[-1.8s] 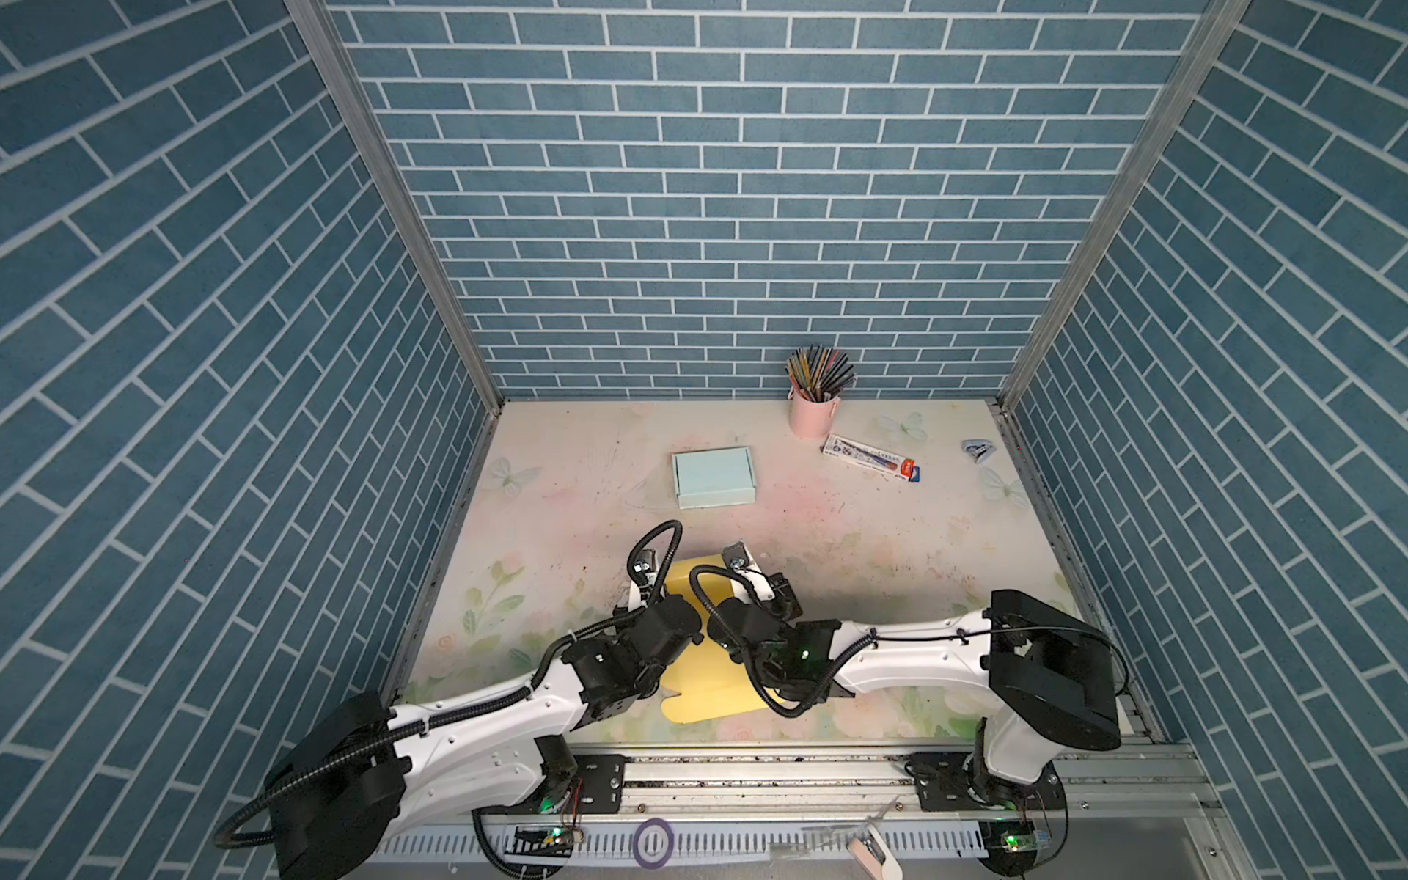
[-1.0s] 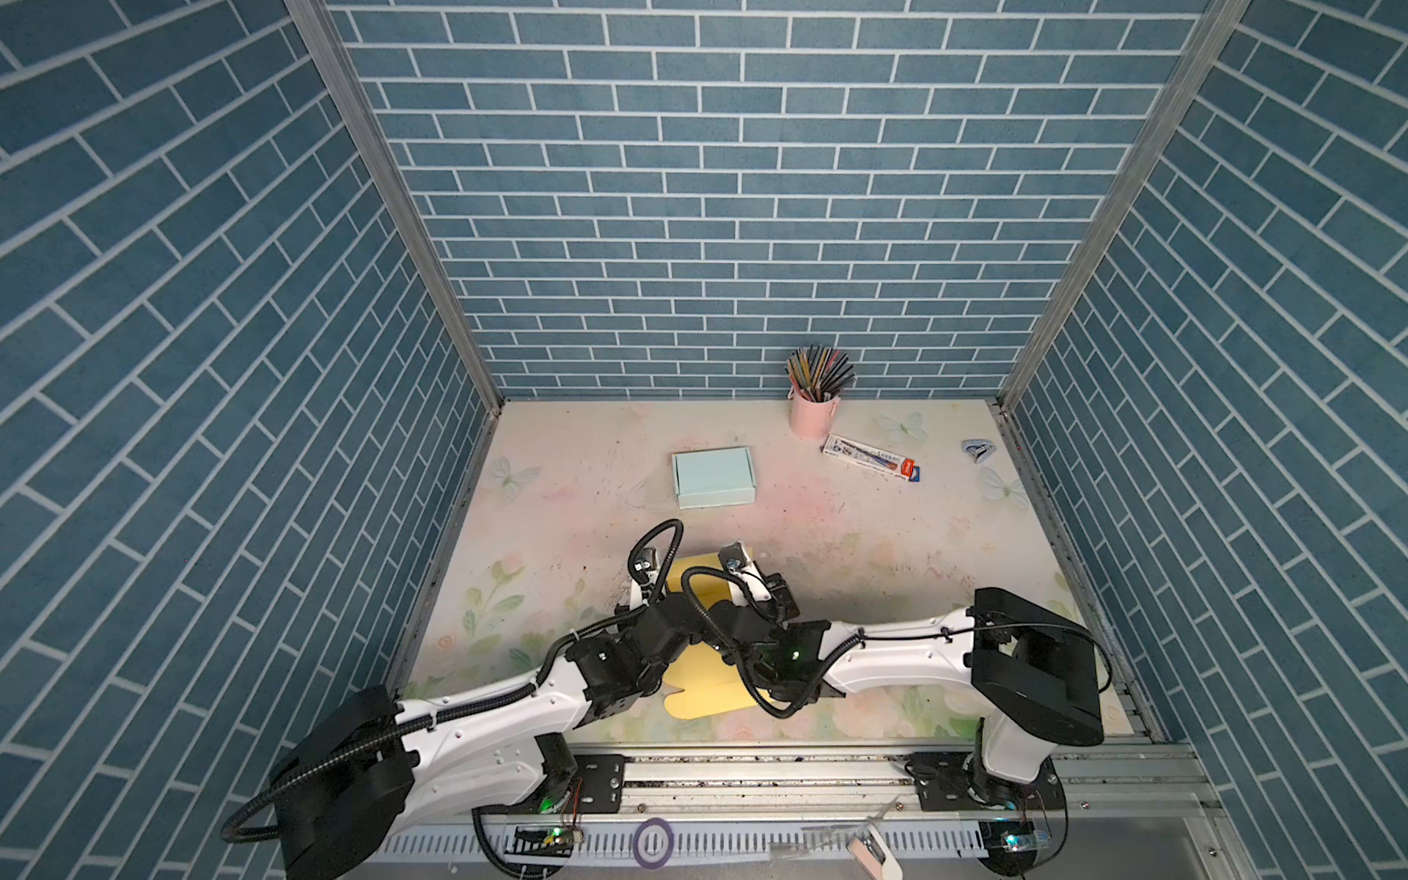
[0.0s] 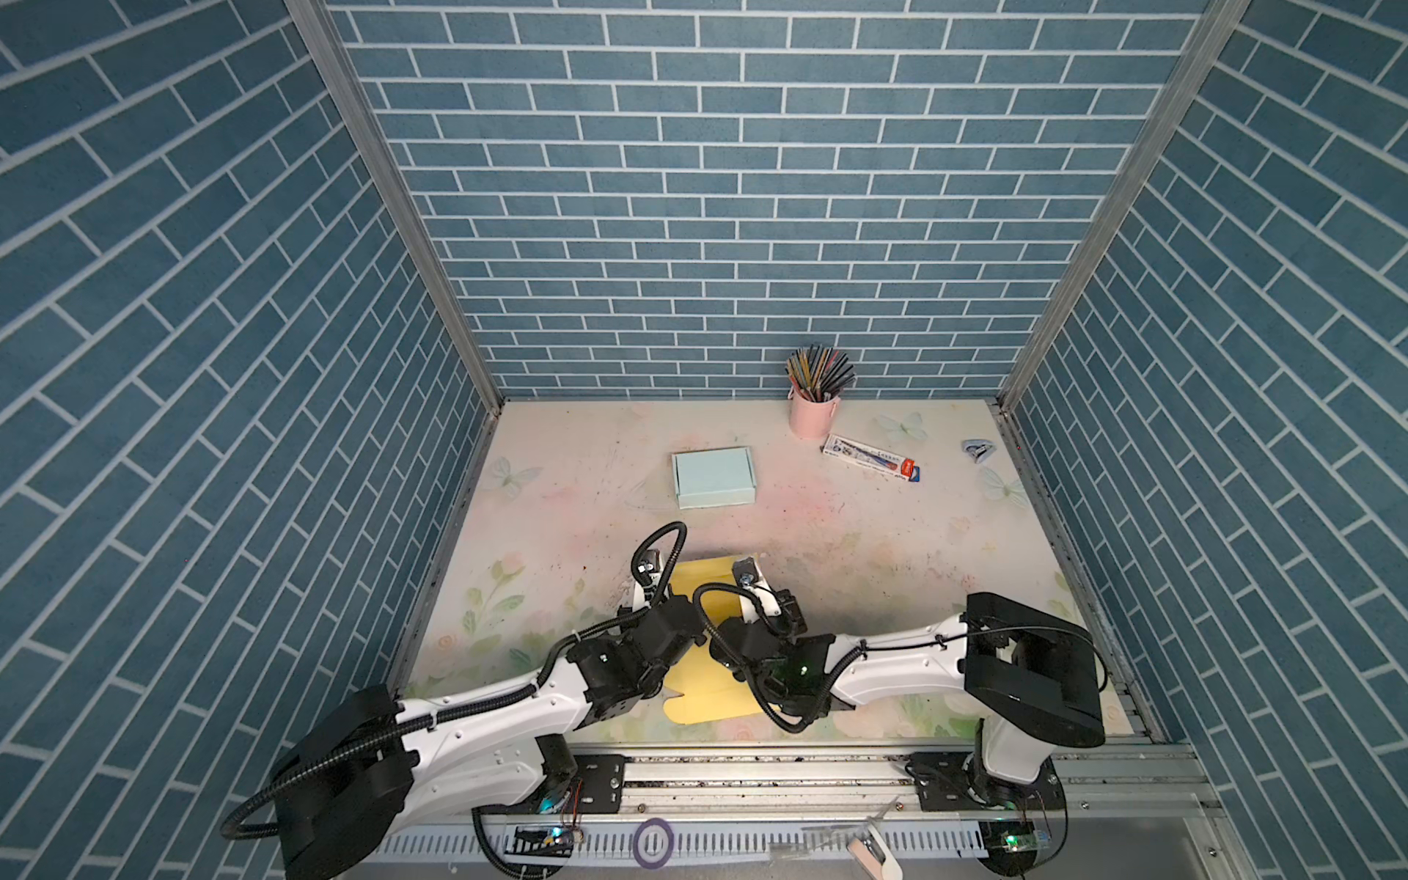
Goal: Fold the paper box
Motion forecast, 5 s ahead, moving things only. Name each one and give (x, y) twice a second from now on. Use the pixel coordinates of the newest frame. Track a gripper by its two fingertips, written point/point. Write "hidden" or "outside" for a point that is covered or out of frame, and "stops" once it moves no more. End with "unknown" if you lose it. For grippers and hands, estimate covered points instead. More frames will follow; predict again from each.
yellow paper box: (717, 638) (717, 637) (717, 636) (717, 638) (719, 642) (726, 638) (739, 651) (733, 686) (739, 671) (742, 661) (738, 658)
robot's left gripper: (667, 588)/(670, 588) (662, 589)/(665, 588) (661, 590)/(664, 589) (667, 591)/(670, 591) (669, 592)/(671, 592) (677, 583)/(679, 583) (713, 571)/(716, 572) (724, 603)/(726, 604) (724, 618)/(726, 620) (713, 613)/(724, 621) (710, 601)/(732, 616)
robot's right gripper: (759, 580)/(763, 579) (749, 577)/(756, 575) (750, 574)/(752, 574) (754, 591)/(774, 582) (741, 604)/(777, 586) (768, 578)/(822, 557) (810, 575)/(860, 558) (838, 579)/(889, 564) (848, 577)/(900, 565) stops

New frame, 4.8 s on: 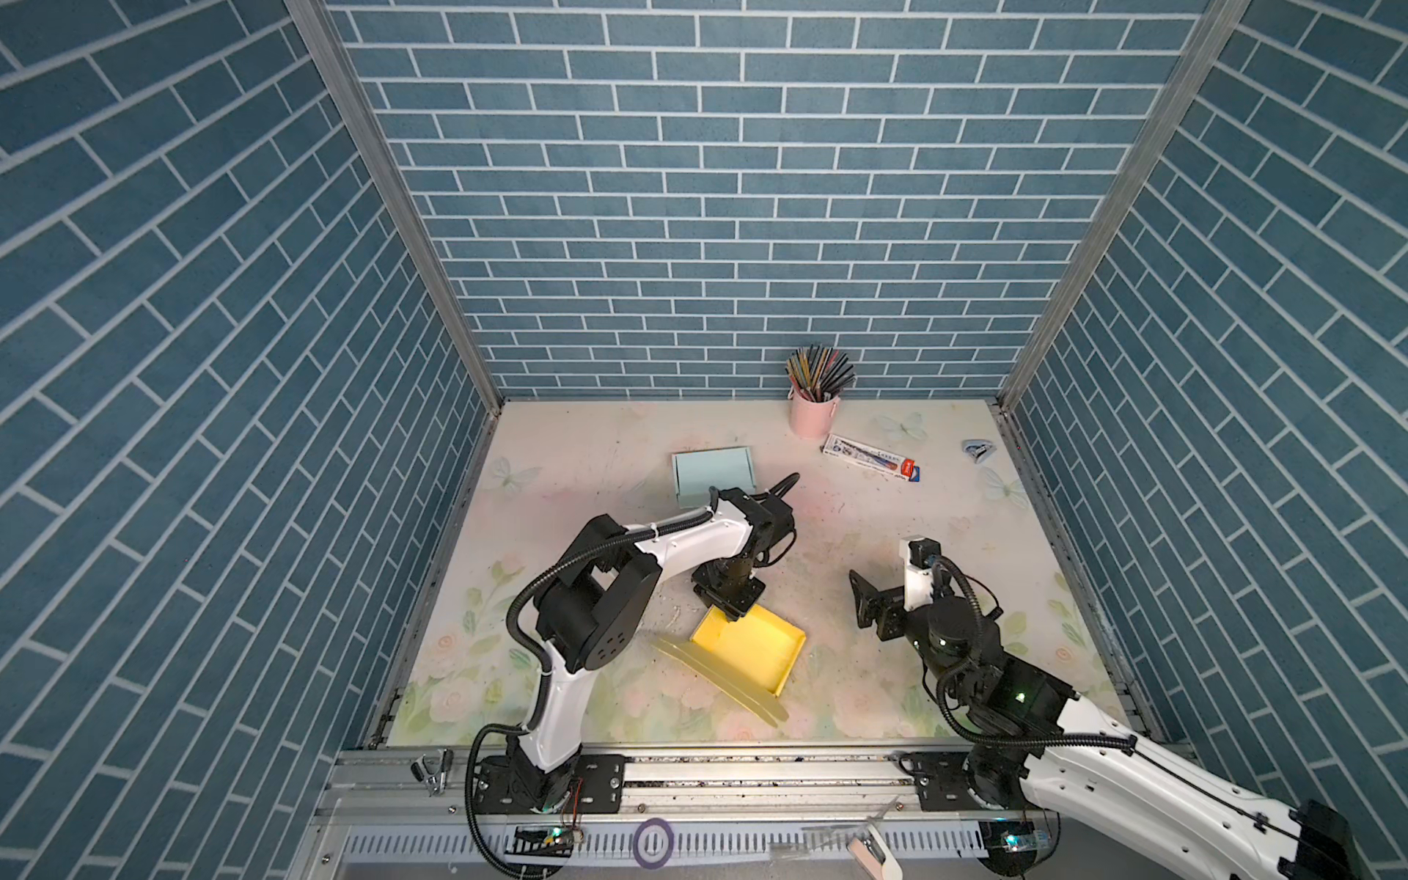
robot's left gripper: (711, 606)/(729, 619) (707, 598)/(728, 611) (715, 602)/(717, 604) (737, 591)/(738, 593) (739, 590)/(743, 594) (737, 587)/(743, 595) (734, 584)/(746, 596) (729, 592)/(738, 599) stops

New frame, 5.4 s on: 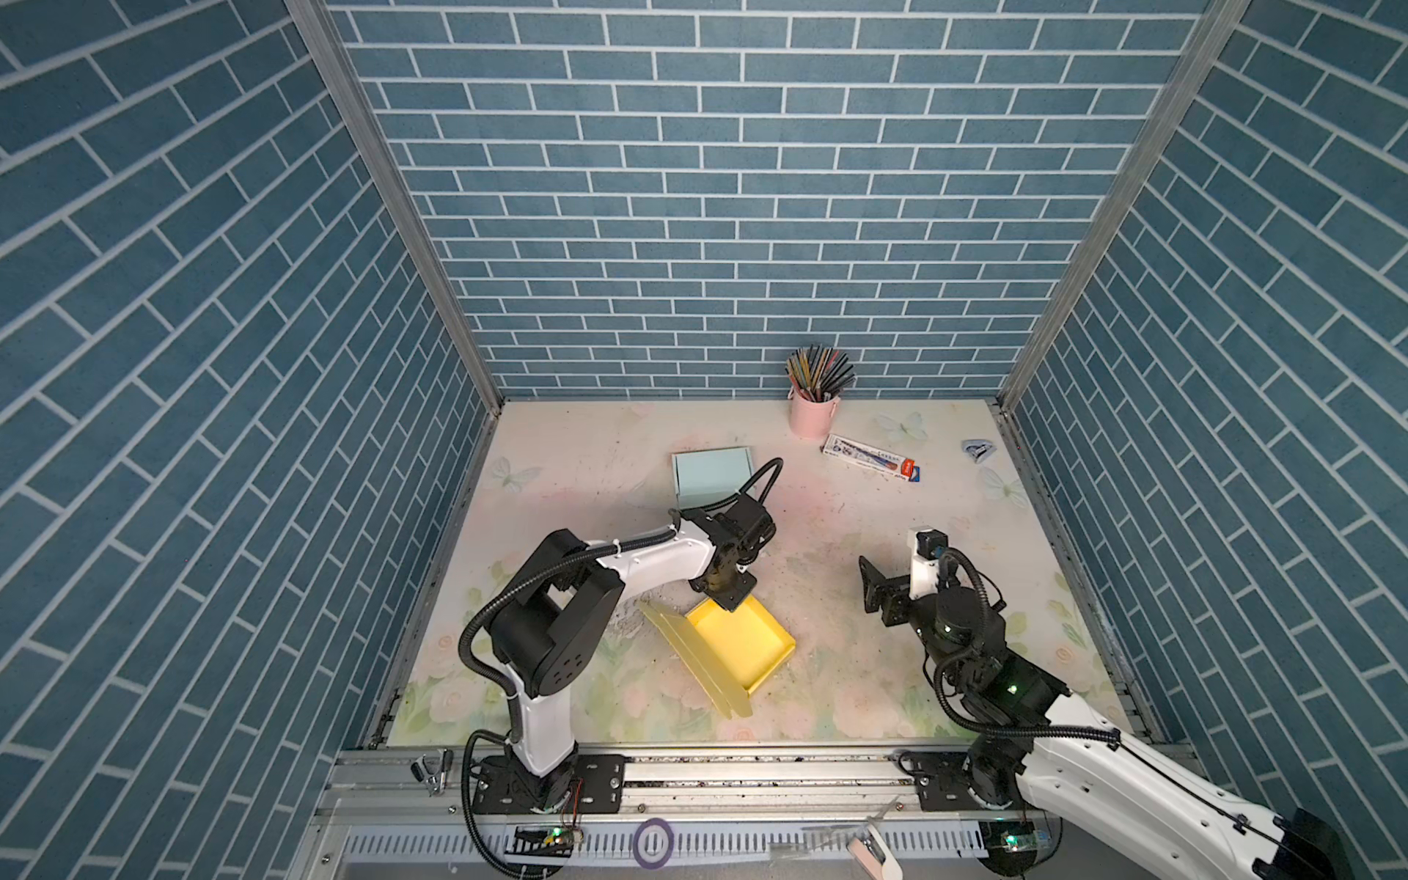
yellow paper box: (724, 651) (724, 645) (724, 645) (724, 645) (731, 643) (744, 647) (755, 636) (760, 623) (754, 639) (747, 635) (746, 611)
robot's left gripper: (721, 587)/(733, 597) (719, 550)/(745, 568) (673, 553)/(709, 567) (660, 629)/(700, 633) (677, 641)/(706, 642) (698, 631)/(699, 631) (720, 592)/(721, 592) (752, 588)/(752, 588) (742, 600)/(742, 600) (737, 595)/(737, 596) (669, 553)/(711, 582)
robot's right gripper: (863, 558)/(914, 549) (860, 561)/(910, 551) (855, 565)/(905, 553) (845, 571)/(892, 556) (844, 573)/(891, 557) (848, 572)/(896, 557) (847, 575)/(895, 554) (801, 595)/(829, 546) (790, 598)/(799, 561) (792, 585)/(794, 581) (795, 582)/(796, 581)

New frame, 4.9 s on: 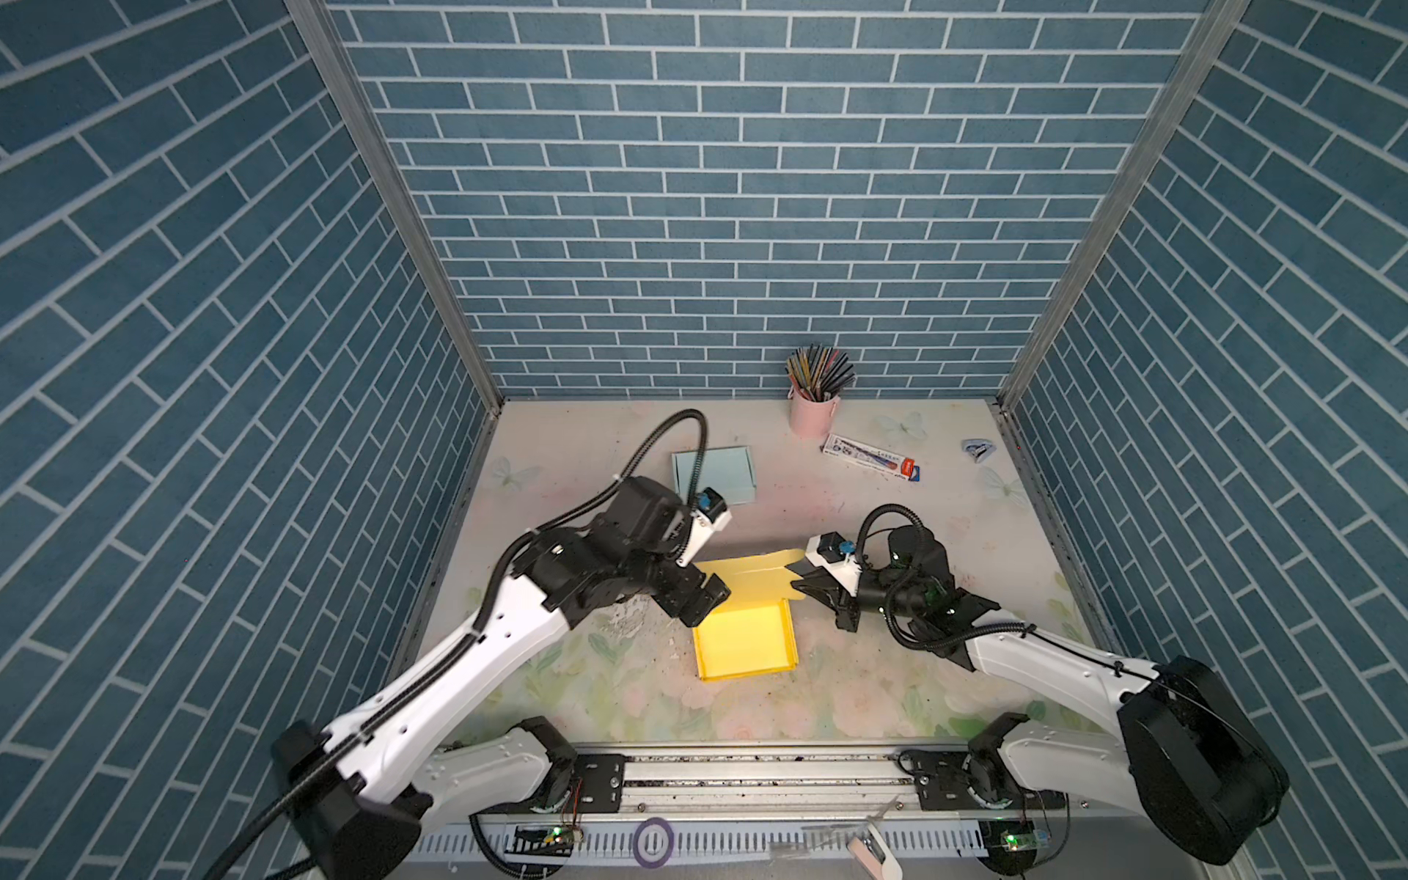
yellow paper box: (746, 616) (748, 592) (748, 583) (748, 579) (752, 579) (755, 579) (755, 576) (759, 576) (758, 568) (755, 549) (756, 544)
robot's left gripper: (689, 558)/(727, 595) (680, 558)/(721, 574) (681, 539)/(718, 556) (678, 542)/(708, 558) (690, 550)/(699, 555) (682, 544)/(712, 562) (693, 544)/(702, 549) (701, 551)/(705, 553) (710, 557)/(710, 557) (707, 533)/(707, 533) (715, 530)/(715, 530)
robot's right gripper: (794, 583)/(794, 582) (801, 567)/(801, 566) (801, 563)/(801, 562) (801, 558)/(802, 557) (802, 556)/(803, 555) (803, 554)/(803, 553) (804, 554)/(805, 553) (807, 551)/(808, 550) (804, 549)/(805, 548) (792, 534)/(796, 531) (791, 525)/(796, 522)

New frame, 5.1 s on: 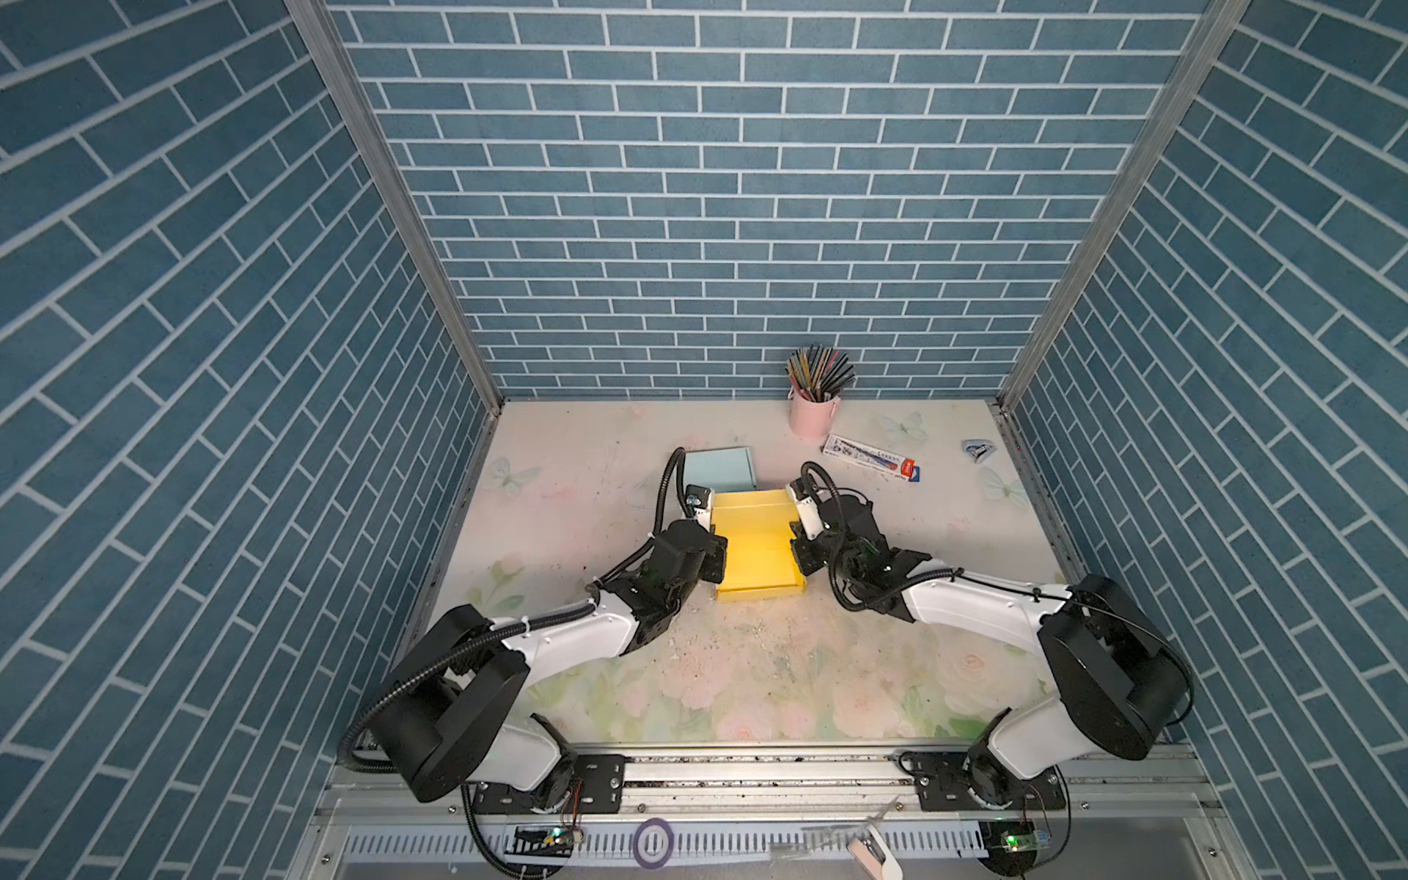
yellow paper box: (757, 543) (763, 552) (766, 565) (770, 571) (775, 568) stops
robot's left gripper: (715, 529)/(715, 529) (725, 542)/(725, 542) (729, 558)/(729, 558) (729, 563)/(729, 563) (731, 569)/(731, 569) (737, 576)/(741, 577) (739, 579)/(767, 587) (736, 607)/(786, 633) (714, 554)/(758, 562) (724, 553)/(755, 559) (730, 557)/(754, 562)
robot's right gripper: (790, 526)/(796, 523) (797, 541)/(804, 537) (804, 559)/(810, 555) (803, 576)/(815, 569) (819, 580)/(837, 568) (813, 529)/(834, 518) (803, 564)/(822, 555) (806, 571)/(824, 562) (807, 574)/(825, 565) (811, 579)/(829, 571) (825, 571)/(843, 565)

